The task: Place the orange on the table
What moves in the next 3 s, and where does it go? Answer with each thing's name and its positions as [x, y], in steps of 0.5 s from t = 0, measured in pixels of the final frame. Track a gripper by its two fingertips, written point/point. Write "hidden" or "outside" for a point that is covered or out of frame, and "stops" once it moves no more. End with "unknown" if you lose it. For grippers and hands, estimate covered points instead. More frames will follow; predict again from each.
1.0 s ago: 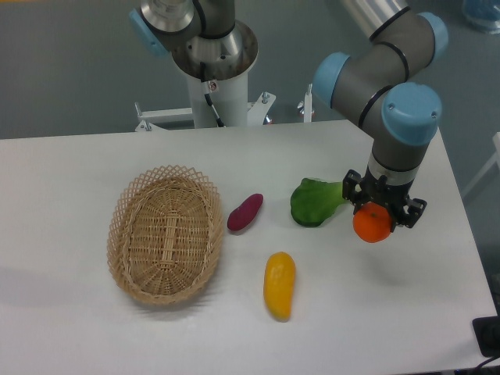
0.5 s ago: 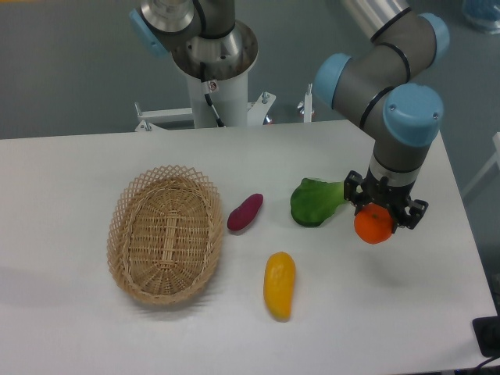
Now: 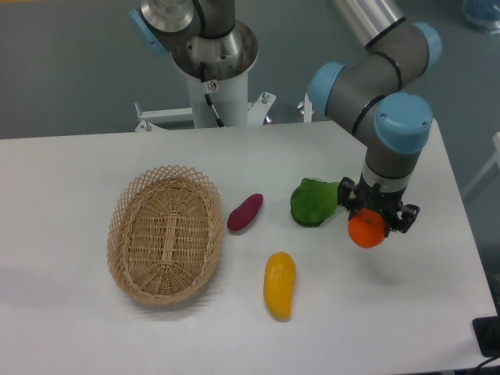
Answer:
orange: [367, 229] [348, 247] [341, 255] [334, 262] [330, 266] stops
gripper: [377, 231]/[357, 222] [359, 248]/[339, 240] [343, 259]/[318, 249] [356, 263]/[314, 247] [396, 236]/[352, 220] [423, 232]/[377, 215] [421, 228]/[376, 211]

